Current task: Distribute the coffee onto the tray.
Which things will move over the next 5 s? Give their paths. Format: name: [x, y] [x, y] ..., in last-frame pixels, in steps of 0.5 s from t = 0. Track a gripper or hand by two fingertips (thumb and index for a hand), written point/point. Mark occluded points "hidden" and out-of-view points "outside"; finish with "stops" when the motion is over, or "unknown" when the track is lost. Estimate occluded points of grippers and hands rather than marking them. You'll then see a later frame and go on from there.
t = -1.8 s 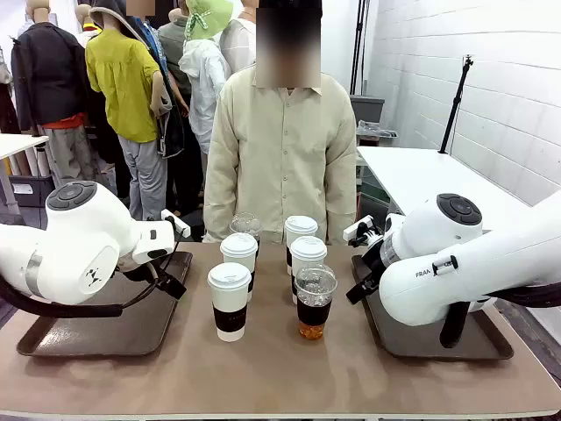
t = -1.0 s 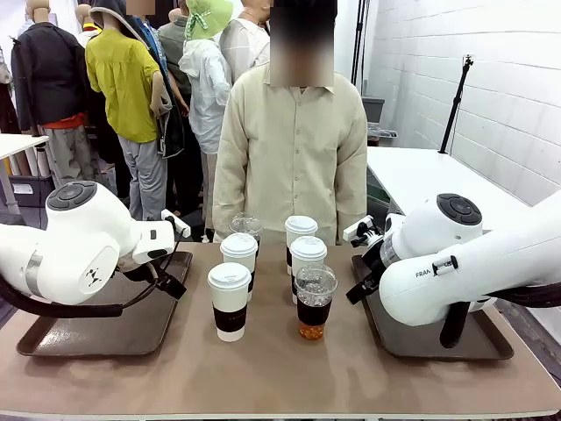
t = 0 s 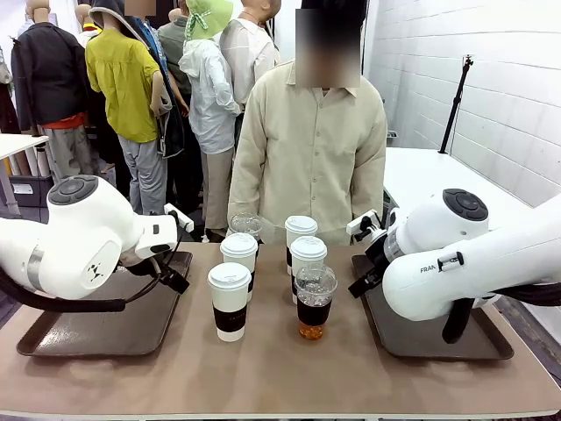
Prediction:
white lidded coffee cup: [301, 246] [301, 246] [301, 246] [301, 246] [301, 246] [301, 246] [301, 246] [301, 246] [302, 244] [298, 233] [286, 208]
hand on the left: [245, 255]/[240, 268] [240, 258]/[234, 270] [236, 260]/[230, 272] [231, 262]/[226, 274] [226, 264]/[221, 276] [221, 265]/[215, 277] [218, 265]/[213, 278] [219, 265]/[214, 277] [220, 265]/[215, 277] [231, 251]/[227, 263] [254, 215]/[254, 226]
hand on the right: outside outside outside outside outside outside outside [310, 228]/[316, 240] [298, 235]/[314, 248] [290, 227]/[307, 238] [286, 204]/[290, 216]
robot's left gripper: [182, 290]/[155, 273] [182, 267]/[154, 248] [180, 259]/[152, 239] [172, 258]/[148, 236] [163, 243]/[148, 220] [166, 234]/[150, 215] stops
robot's right gripper: [380, 275]/[354, 291] [387, 257]/[360, 274] [391, 252]/[365, 270] [392, 247]/[371, 268] [396, 230]/[381, 253] stops

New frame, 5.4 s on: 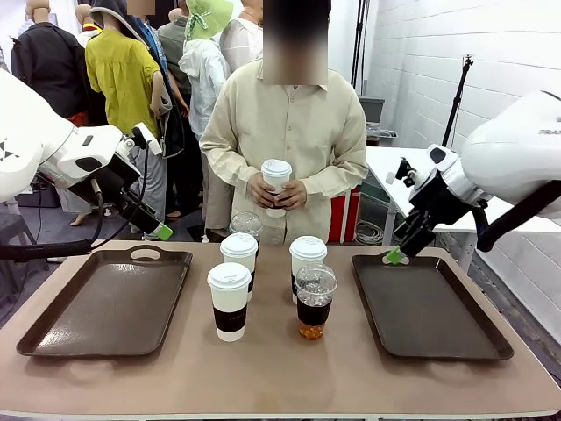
white lidded coffee cup: [276, 188] [216, 205] [156, 222] [105, 239] [88, 259] [75, 275] stops
hand on the left: [273, 187]/[275, 197] [218, 200]/[213, 213] [164, 214]/[151, 228] [118, 229]/[97, 244] [106, 251]/[76, 265] [102, 267]/[75, 270] [165, 253]/[150, 255] [225, 245]/[213, 253] [233, 256]/[227, 268] [230, 257]/[224, 270] [227, 259]/[221, 271]
hand on the right: [283, 186]/[275, 198] [303, 212]/[299, 224] [323, 237]/[323, 250] [337, 257]/[341, 269] [333, 250]/[337, 263] [330, 246]/[334, 260] outside outside outside [339, 258]/[345, 270] outside
robot's right gripper: [398, 239]/[392, 261] [393, 244]/[395, 271] [376, 258]/[380, 286] [369, 267]/[372, 294] [370, 266]/[373, 294] [363, 271]/[366, 298] [352, 275]/[358, 303] [349, 286]/[358, 313] [340, 278]/[346, 303] [335, 280]/[343, 305] [328, 282]/[336, 306]

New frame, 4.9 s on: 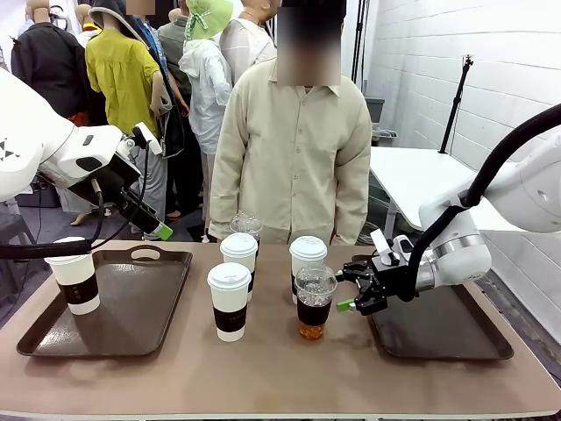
white lidded coffee cup: [308, 270] [308, 270] [308, 264] [308, 256] [309, 240] [299, 198] [269, 186] [219, 201] [160, 225] [136, 261] [129, 272]
clear iced coffee cup: [314, 301] [314, 301] [314, 301] [314, 301] [314, 301] [314, 301] [313, 300] [311, 299] [311, 298] [343, 291] [374, 285]
hand on the left: [228, 259]/[222, 271] [224, 260]/[218, 272] [223, 260]/[217, 272] [222, 259]/[216, 272] [229, 246]/[224, 259] [263, 197]/[264, 211] [268, 185]/[269, 198] [223, 200]/[211, 211] [177, 221]/[146, 233] [157, 256]/[120, 262] [156, 258]/[125, 258]
hand on the right: outside [309, 230]/[316, 237] [305, 235]/[317, 243] [301, 241]/[318, 251] [297, 237]/[318, 248] [295, 198]/[304, 208] [289, 188]/[287, 196] [303, 216]/[306, 225] [334, 255]/[338, 268] [329, 252]/[334, 265] outside
robot's right gripper: [329, 282]/[337, 306] [326, 283]/[335, 307] [321, 286]/[330, 309] [315, 290]/[327, 312] [313, 290]/[325, 312] [312, 290]/[324, 312] [306, 293]/[319, 315] [302, 293]/[314, 312] [302, 296]/[311, 310] [330, 287]/[339, 302] [378, 280]/[383, 294]

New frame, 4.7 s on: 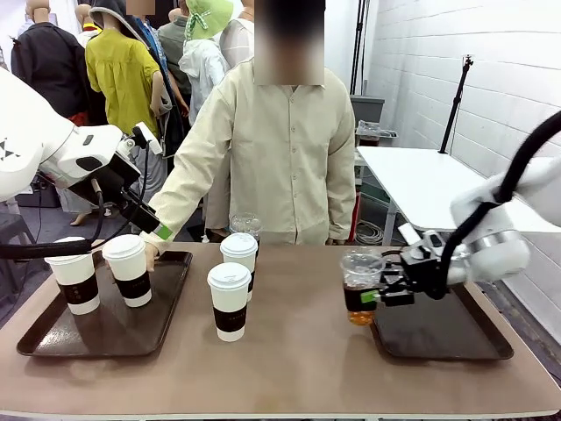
white lidded coffee cup: [230, 301] [230, 301] [230, 301] [230, 301] [230, 301] [230, 301] [230, 301] [230, 301] [230, 300] [230, 296] [248, 228]
clear iced coffee cup: [362, 286] [382, 284] [394, 284] [395, 287] [401, 291] [412, 294] [413, 297] [414, 300] stops
hand on the left: [150, 266]/[112, 268] [160, 253]/[134, 251] [195, 248]/[181, 251] [237, 254]/[230, 266] [233, 250]/[224, 262] [231, 240]/[216, 253] [237, 243]/[214, 259] [244, 247]/[212, 264] [251, 261]/[218, 282] [247, 257]/[221, 280] [248, 186]/[235, 210]
robot's right gripper: [353, 283]/[360, 298] [387, 280]/[390, 294] [388, 282]/[391, 296] [388, 283]/[391, 297] [393, 288]/[399, 302] [404, 291]/[412, 306] [405, 298]/[414, 314] [405, 299]/[414, 315] [405, 297]/[417, 318] [418, 296]/[431, 320] [435, 290]/[447, 315]

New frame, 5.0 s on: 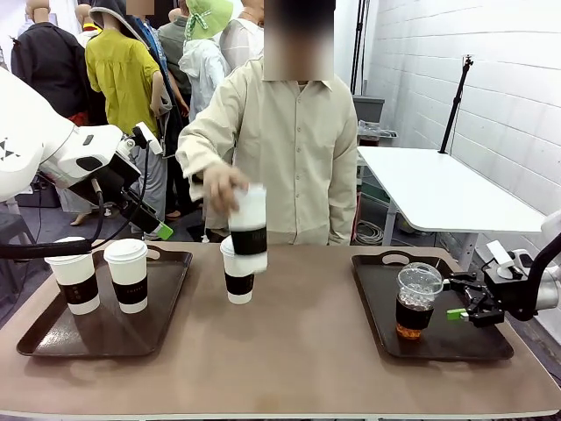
white lidded coffee cup: [248, 228] [209, 167] [126, 228] [114, 241] [102, 253] stops
hand on the left: [248, 186]/[235, 210] [216, 131]/[196, 152] [137, 200]/[112, 208] [129, 205]/[108, 210] [122, 210]/[104, 213] [224, 235]/[214, 242] [233, 255]/[226, 268] [232, 258]/[226, 270] [230, 258]/[224, 271] [224, 260]/[218, 272] [219, 261]/[213, 274]
robot's right gripper: [435, 290]/[447, 315] [434, 290]/[446, 315] [434, 290]/[446, 315] [434, 290]/[446, 315] [438, 277]/[449, 300] [439, 253]/[449, 275] [432, 230]/[441, 251] [407, 225]/[415, 244] [377, 230]/[382, 247] [362, 247]/[366, 261] [361, 247]/[366, 261]

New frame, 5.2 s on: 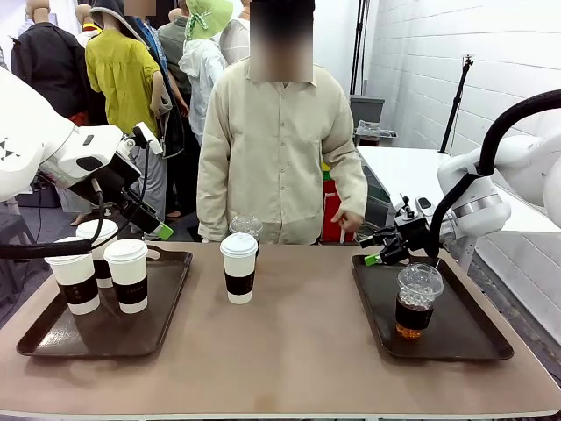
white lidded coffee cup: [239, 268] [239, 268] [239, 268] [239, 268] [242, 262] [238, 231] [216, 174] [187, 212] [154, 238] [147, 251] [147, 251]
hand on the left: [218, 261]/[212, 274] [219, 258]/[212, 270] [220, 255]/[213, 268] [219, 252]/[212, 265] [214, 235]/[208, 247] [208, 199]/[203, 210] [209, 172]/[204, 182] [183, 204]/[170, 216] [169, 231]/[139, 237] [171, 242]/[142, 243] [188, 232]/[167, 225]
hand on the right: [332, 221]/[343, 228] [307, 177]/[315, 183] [257, 197]/[260, 208] [235, 229]/[230, 247] [235, 229]/[229, 252] [231, 196]/[225, 216] [209, 137]/[201, 153] [254, 163]/[258, 174] [313, 240]/[319, 247] [330, 251]/[334, 263] outside
robot's right gripper: [361, 246]/[366, 261] [360, 246]/[364, 261] [341, 240]/[345, 254] [319, 242]/[325, 256] [337, 239]/[342, 253] [348, 238]/[352, 251] [348, 238]/[352, 250] [348, 238]/[352, 250] [342, 237]/[346, 249] [320, 234]/[323, 247] [307, 231]/[307, 244]

